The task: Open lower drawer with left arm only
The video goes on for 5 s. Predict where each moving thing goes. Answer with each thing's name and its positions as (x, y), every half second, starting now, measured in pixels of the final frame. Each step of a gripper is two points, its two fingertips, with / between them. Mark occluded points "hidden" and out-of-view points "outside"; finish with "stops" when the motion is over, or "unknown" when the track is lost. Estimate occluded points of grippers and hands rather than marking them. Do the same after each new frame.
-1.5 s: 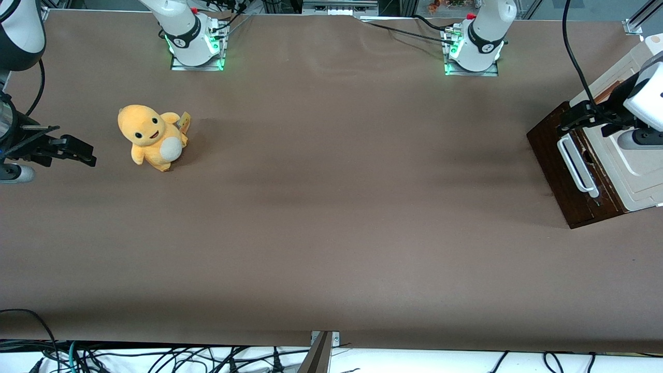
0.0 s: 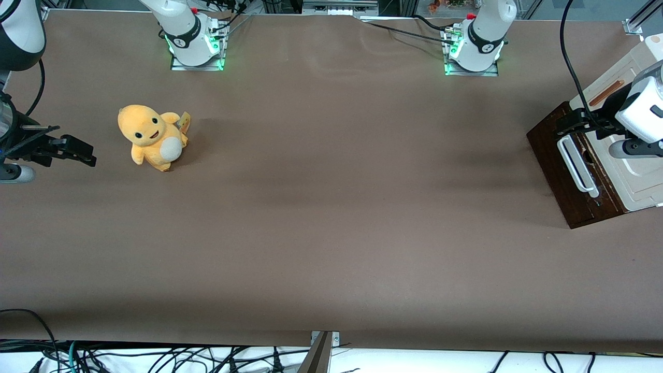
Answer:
dark wooden lower drawer with white handle: (590, 164) (590, 164) (590, 164) (590, 164) (590, 164) (590, 164) (588, 164) (584, 165) (580, 166) (575, 167) (569, 169)
gripper: (554, 136)/(594, 135) (554, 136)/(594, 135) (544, 147)/(581, 143) (535, 168)/(572, 162) (551, 170)/(588, 167) (554, 170)/(585, 171) (573, 169)/(586, 170) (573, 170)/(582, 170) (557, 174)/(566, 174) (547, 176)/(555, 176) (517, 184)/(546, 182)

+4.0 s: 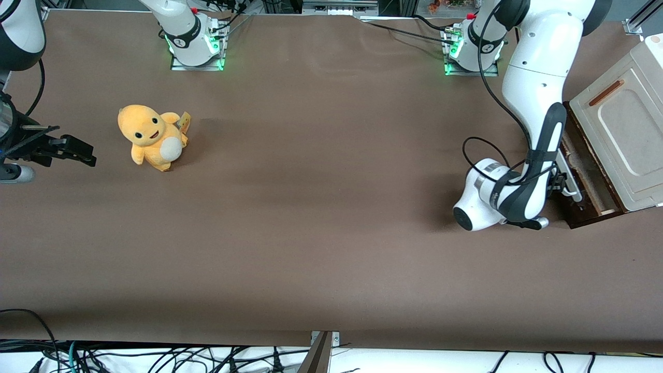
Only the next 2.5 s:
gripper: (557, 174)/(565, 175) (546, 176)/(555, 176) (516, 184)/(546, 182) (502, 191)/(537, 181) (536, 186)/(572, 177) (564, 156)/(605, 158)

